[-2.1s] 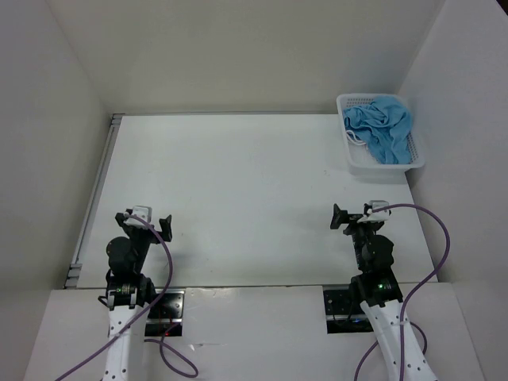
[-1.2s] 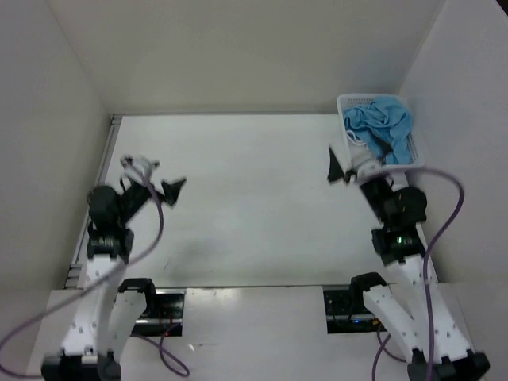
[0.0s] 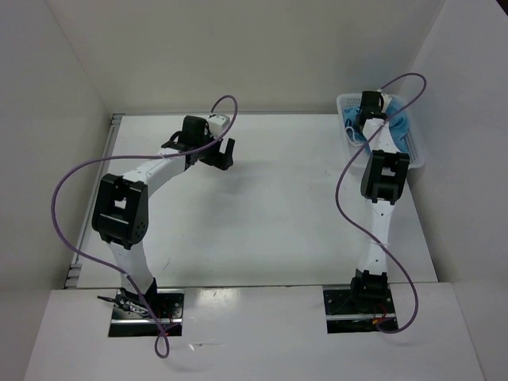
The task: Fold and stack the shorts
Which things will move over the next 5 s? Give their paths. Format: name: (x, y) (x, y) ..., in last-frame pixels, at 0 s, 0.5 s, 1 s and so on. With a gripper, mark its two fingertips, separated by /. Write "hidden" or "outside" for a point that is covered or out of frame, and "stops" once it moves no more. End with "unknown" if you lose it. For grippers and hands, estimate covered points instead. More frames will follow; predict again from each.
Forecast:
blue drawstring shorts: (381, 127) (376, 124) (327, 57) (260, 119) (248, 176) (248, 176) (248, 176) (248, 176) (248, 176) (242, 167) (235, 158)
robot's left gripper: (212, 154)/(232, 163) (208, 143)/(229, 152) (182, 140)/(207, 151) (141, 143)/(169, 149) (164, 182)/(187, 187) (177, 190)/(198, 195) (186, 191)/(202, 195) (194, 196)/(194, 196) (193, 196)/(193, 196) (191, 197)/(191, 197) (148, 132)/(148, 132)
robot's right gripper: (364, 132)/(364, 132) (375, 104)/(375, 104) (332, 8)/(332, 8) (284, 88)/(303, 93) (284, 137)/(308, 132) (246, 156)/(262, 147) (247, 160)/(262, 152) (249, 158)/(260, 153) (251, 168)/(263, 164) (249, 164)/(249, 164) (271, 112)/(271, 112)

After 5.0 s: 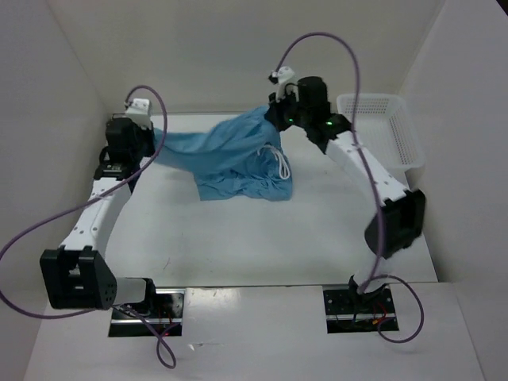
blue drawstring shorts: (235, 158) (233, 151) (227, 182) (241, 193) (242, 195) (242, 195) (241, 195) (237, 193) stops
robot's left gripper: (153, 138)/(153, 138) (85, 99)/(85, 99) (125, 107)/(125, 107) (154, 126)/(171, 128) (178, 171)/(197, 177) (185, 206)/(201, 212) (193, 211)/(193, 211) (177, 182)/(178, 182) (165, 184)/(184, 188) (181, 231)/(200, 241) (188, 234)/(188, 234)
robot's right gripper: (265, 116)/(265, 116) (328, 108)/(328, 108) (308, 120)/(308, 120) (287, 140)/(310, 135) (300, 148)/(323, 142) (304, 177)/(324, 174) (307, 187)/(310, 186) (310, 194)/(310, 194) (311, 201)/(311, 201) (311, 210)/(325, 193) (308, 213)/(311, 199)

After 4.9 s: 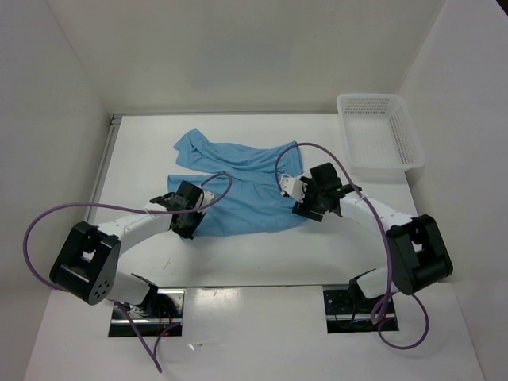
blue drawstring shorts: (238, 191) (237, 196) (237, 212) (237, 214) (237, 214) (237, 214) (235, 213) (233, 212) (233, 212) (233, 206) (233, 203)
robot's left gripper: (189, 235)/(189, 235) (184, 241)/(184, 241) (176, 245)/(190, 254) (172, 147)/(188, 150) (191, 155)/(206, 158) (200, 162)/(200, 162) (175, 198)/(178, 198) (160, 146)/(172, 147) (178, 161)/(192, 162) (184, 146)/(184, 146) (167, 139)/(167, 139)
robot's right gripper: (309, 213)/(314, 194) (312, 218)/(312, 218) (310, 250)/(303, 223) (296, 175)/(306, 166) (298, 171)/(311, 166) (302, 174)/(303, 174) (303, 156)/(303, 156) (294, 164)/(294, 164) (294, 165)/(294, 165) (296, 149)/(296, 149) (304, 154)/(304, 154)

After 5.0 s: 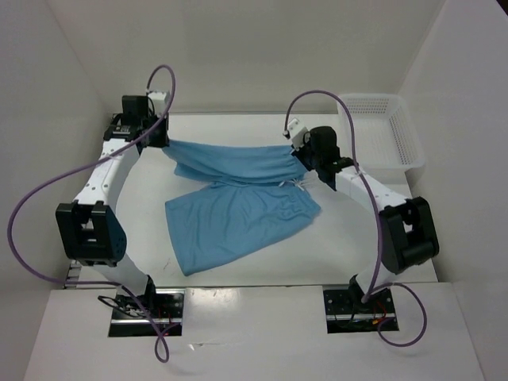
blue drawstring shorts: (233, 203) (236, 215) (240, 224) (240, 229) (240, 232) (240, 232) (240, 232) (240, 231) (240, 229) (238, 224) (238, 223)
robot's left gripper: (167, 140)/(167, 140) (160, 179)/(160, 179) (172, 230)/(172, 230) (172, 245)/(183, 249) (168, 218)/(180, 221) (177, 207)/(188, 210) (182, 212)/(188, 214) (184, 218)/(184, 218) (185, 198)/(185, 198) (178, 201)/(183, 202) (178, 198)/(186, 200)
robot's right gripper: (304, 154)/(304, 154) (310, 171)/(310, 171) (322, 193)/(322, 193) (333, 235)/(334, 210) (318, 212)/(321, 196) (316, 214)/(319, 201) (316, 216)/(319, 202) (316, 216)/(319, 202) (316, 223)/(316, 204) (314, 229)/(313, 211) (312, 229)/(310, 213)

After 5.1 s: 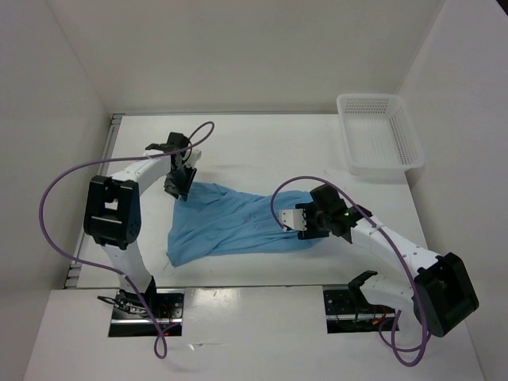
robot's left gripper: (179, 198)/(186, 200) (185, 205)/(185, 205) (181, 185)/(181, 185) (181, 177)/(181, 177) (168, 164)/(181, 167) (168, 232)/(178, 232) (166, 230)/(177, 230) (176, 229)/(176, 229) (171, 224)/(171, 224) (170, 225)/(170, 225) (163, 218)/(163, 218)
robot's right gripper: (312, 229)/(310, 213) (312, 227)/(311, 216) (311, 221)/(311, 221) (313, 222)/(313, 222) (303, 211)/(310, 190) (309, 201)/(322, 194) (303, 202)/(316, 201) (311, 197)/(323, 195) (309, 211)/(322, 208) (311, 214)/(311, 214) (324, 220)/(324, 220)

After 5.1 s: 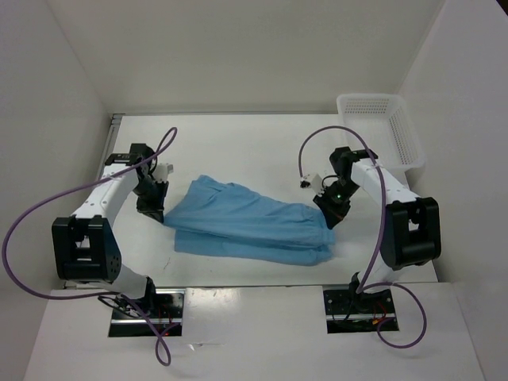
blue drawstring shorts: (247, 225) (245, 227) (245, 227) (245, 227) (243, 215) (235, 189) (235, 189) (235, 189) (236, 189) (240, 191) (235, 196)
robot's left gripper: (162, 221)/(162, 221) (161, 241)/(169, 243) (172, 184)/(183, 186) (193, 188)/(203, 191) (196, 184)/(196, 184) (174, 164)/(182, 165) (165, 173)/(175, 174) (167, 217)/(176, 217) (174, 222)/(174, 222) (170, 223)/(170, 223) (167, 225)/(167, 225)
robot's right gripper: (329, 227)/(329, 227) (328, 242)/(332, 230) (323, 212)/(335, 200) (307, 218)/(320, 207) (310, 206)/(310, 206) (290, 167)/(308, 155) (299, 175)/(309, 171) (294, 183)/(309, 179) (299, 190)/(299, 190) (318, 162)/(318, 162) (311, 211)/(311, 211)

